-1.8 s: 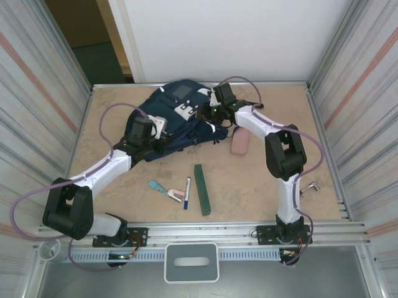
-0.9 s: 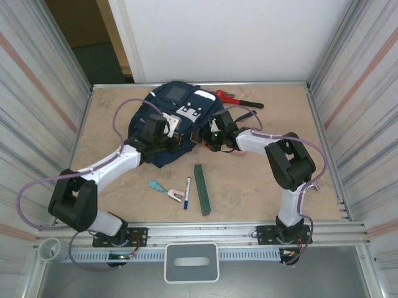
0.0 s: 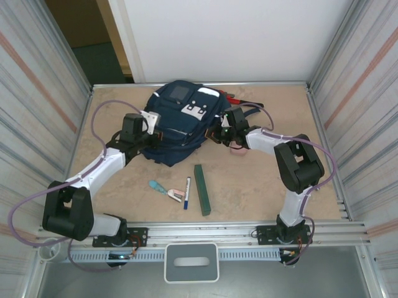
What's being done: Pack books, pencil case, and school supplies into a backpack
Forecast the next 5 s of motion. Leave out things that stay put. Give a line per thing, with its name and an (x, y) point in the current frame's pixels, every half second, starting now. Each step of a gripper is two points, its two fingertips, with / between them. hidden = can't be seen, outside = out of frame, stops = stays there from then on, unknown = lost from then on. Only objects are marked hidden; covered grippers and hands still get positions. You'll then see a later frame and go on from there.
navy blue backpack: (182, 120) (177, 121) (177, 121) (177, 121) (176, 122) (176, 122) (176, 120) (175, 119) stops
left gripper: (163, 135)/(162, 139) (187, 144)/(185, 150) (187, 142)/(185, 148) (183, 142)/(181, 148) (175, 142)/(173, 150) (175, 144)/(173, 152) (176, 145)/(174, 153) (178, 144)/(177, 152) (177, 140)/(177, 148) (171, 137)/(172, 145) (171, 132)/(172, 140)
right gripper: (206, 135)/(208, 138) (199, 138)/(202, 141) (199, 139)/(202, 142) (196, 137)/(200, 140) (191, 131)/(195, 135) (189, 129)/(192, 133) (184, 120)/(187, 123) (182, 115)/(184, 118) (180, 112)/(183, 115) (180, 109)/(182, 112) (176, 107)/(179, 110)

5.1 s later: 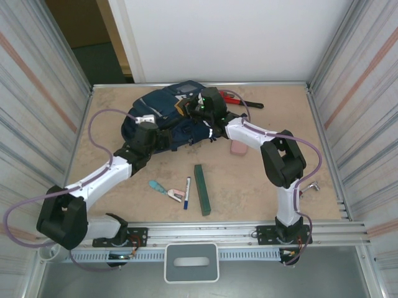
navy blue backpack: (173, 117) (173, 119) (174, 119) (175, 119) (177, 119) (178, 120) (179, 121) (179, 121) stops
left gripper: (172, 131)/(172, 139) (164, 130)/(165, 136) (164, 132)/(164, 137) (166, 134)/(166, 139) (164, 135)/(164, 139) (159, 134)/(160, 139) (158, 136)/(158, 141) (159, 140)/(159, 145) (161, 144)/(161, 148) (161, 147)/(161, 151) (165, 149)/(164, 154)
right gripper: (175, 106)/(178, 109) (177, 108)/(179, 111) (178, 108)/(180, 111) (179, 108)/(182, 111) (181, 108)/(183, 111) (182, 109)/(185, 112) (184, 111)/(187, 114) (189, 115)/(197, 122) (195, 121)/(204, 129) (200, 128)/(206, 133) (205, 134)/(210, 138)

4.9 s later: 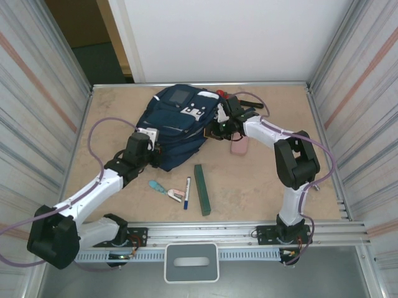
left gripper: (162, 149)/(160, 153) (177, 150)/(176, 155) (179, 150)/(178, 155) (178, 148)/(178, 154) (180, 147)/(180, 153) (179, 147)/(179, 153) (178, 147)/(178, 152) (175, 147)/(175, 152) (159, 150)/(158, 154) (163, 150)/(162, 155) (159, 150)/(158, 154)
right gripper: (204, 134)/(207, 137) (209, 133)/(221, 140) (202, 139)/(216, 146) (199, 140)/(214, 147) (200, 141)/(214, 148) (201, 140)/(215, 147) (202, 144)/(216, 151) (203, 142)/(206, 145) (208, 141)/(211, 144) (207, 142)/(223, 149) (203, 145)/(206, 148)

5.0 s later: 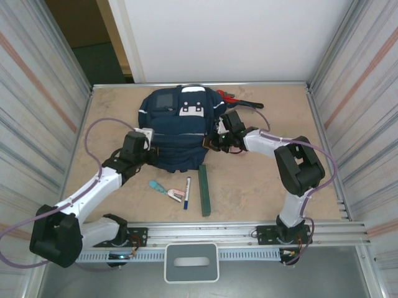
left gripper: (159, 150)/(158, 154) (158, 148)/(158, 152) (158, 146)/(157, 150) (160, 147)/(160, 151) (154, 145)/(154, 150) (153, 140)/(153, 145) (158, 139)/(157, 143) stops
right gripper: (203, 145)/(206, 148) (205, 142)/(213, 147) (206, 139)/(220, 146) (201, 145)/(212, 150) (207, 143)/(210, 147) (208, 139)/(211, 142) (191, 143)/(196, 148) (175, 147)/(181, 153) (171, 148)/(177, 155) (171, 145)/(175, 149) (174, 141)/(178, 146)

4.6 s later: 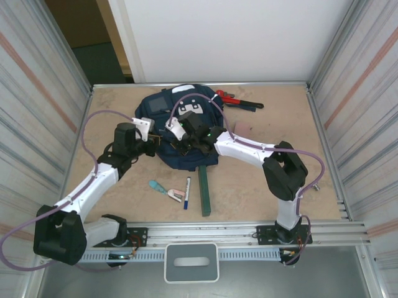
left gripper: (162, 137)/(160, 141) (160, 137)/(159, 141) (157, 137)/(157, 141) (158, 136)/(157, 141) (162, 134)/(161, 138) (163, 132)/(162, 135) (151, 125)/(151, 129) (149, 127)/(150, 130) (164, 133)/(163, 137) (162, 129)/(162, 133) (155, 126)/(155, 130)
right gripper: (171, 144)/(175, 148) (175, 141)/(179, 145) (179, 137)/(183, 143) (181, 135)/(186, 141) (181, 135)/(186, 140) (182, 134)/(186, 140) (184, 133)/(189, 139) (187, 132)/(191, 138) (187, 130)/(191, 136) stops

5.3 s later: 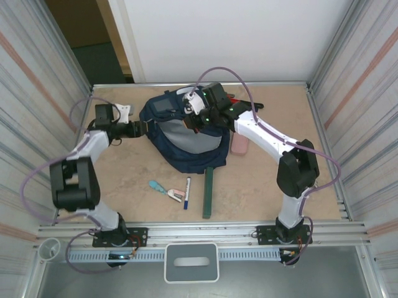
pink pencil case: (241, 137) (241, 137) (241, 137) (241, 137) (240, 137) (242, 137) (198, 132) (185, 130) stops
long dark green box: (208, 192) (208, 192) (208, 193) (209, 193) (209, 193) (209, 193) (209, 193) (209, 193) (209, 193) (209, 193) (214, 185)
left gripper: (148, 125)/(149, 129) (165, 116)/(164, 120) (170, 109)/(168, 113) (164, 106)/(163, 109) (162, 107)/(162, 110) (162, 106)/(162, 109) (163, 99)/(163, 102) stops
right gripper: (184, 122)/(188, 128) (183, 117)/(188, 123) (205, 120)/(212, 124) (233, 132)/(245, 134) (229, 135)/(249, 137) (232, 135)/(250, 137) (189, 135)/(205, 130) (175, 134)/(191, 126) (183, 159)/(202, 155) (194, 189)/(215, 189) (207, 188)/(220, 187)

